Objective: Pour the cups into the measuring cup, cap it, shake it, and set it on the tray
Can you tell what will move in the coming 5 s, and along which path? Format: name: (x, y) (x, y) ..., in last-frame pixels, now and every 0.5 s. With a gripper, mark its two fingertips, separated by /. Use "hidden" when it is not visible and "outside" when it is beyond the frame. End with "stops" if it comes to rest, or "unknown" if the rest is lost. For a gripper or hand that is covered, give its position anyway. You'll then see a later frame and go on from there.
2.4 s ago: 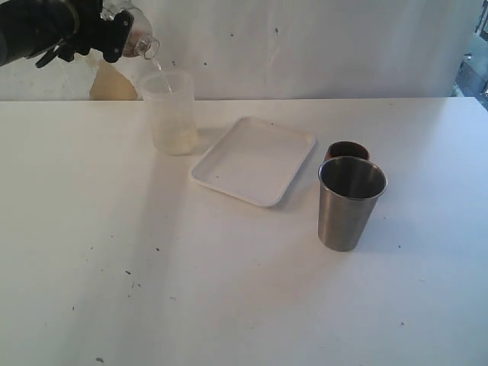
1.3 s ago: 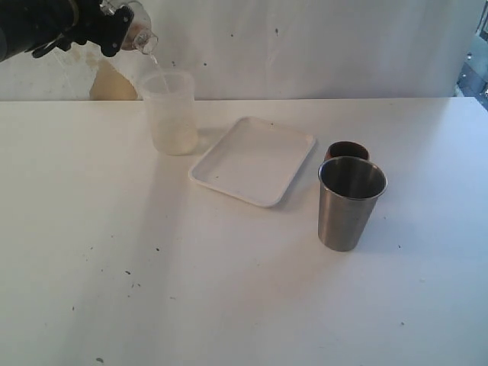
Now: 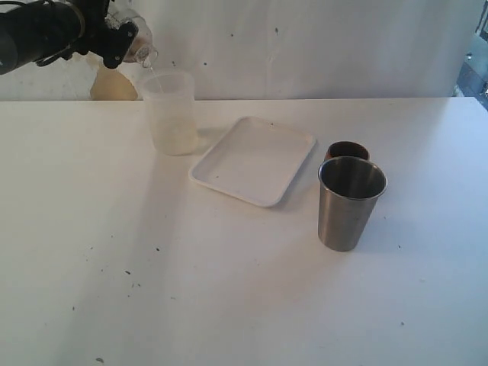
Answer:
clear plastic shaker: (125, 29) (130, 30) (135, 34) (136, 34) (136, 34) (138, 35) (140, 35) (145, 35) (159, 31) (159, 21) hidden
robot's left gripper: outside/(94, 24) outside/(99, 24) outside/(103, 24) outside/(104, 24) outside/(104, 24) outside/(106, 21) outside/(109, 19) outside/(112, 18) outside/(128, 15) outside/(154, 22) outside

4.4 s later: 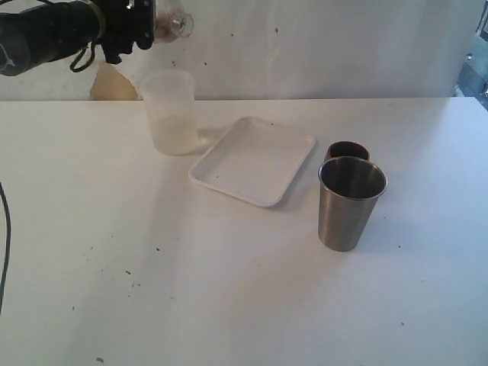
clear plastic shaker: (159, 21) hidden (192, 2) (221, 26) (225, 41) (220, 52) (215, 63) (223, 86) (233, 113) (244, 127) (240, 127)
robot's left gripper: outside/(140, 25) outside outside outside (243, 45)/(271, 54) (169, 27)/(201, 31) (207, 69)/(249, 85) (224, 116)/(263, 124) (228, 121)/(266, 130) (227, 112)/(273, 126) (202, 30)/(259, 42)

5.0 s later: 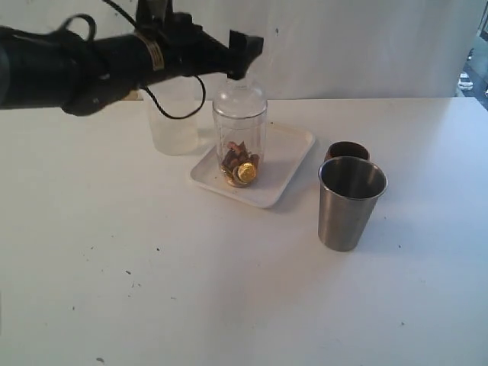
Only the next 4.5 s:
robot's left gripper: (202, 30)/(259, 42) outside outside outside outside outside outside outside stops

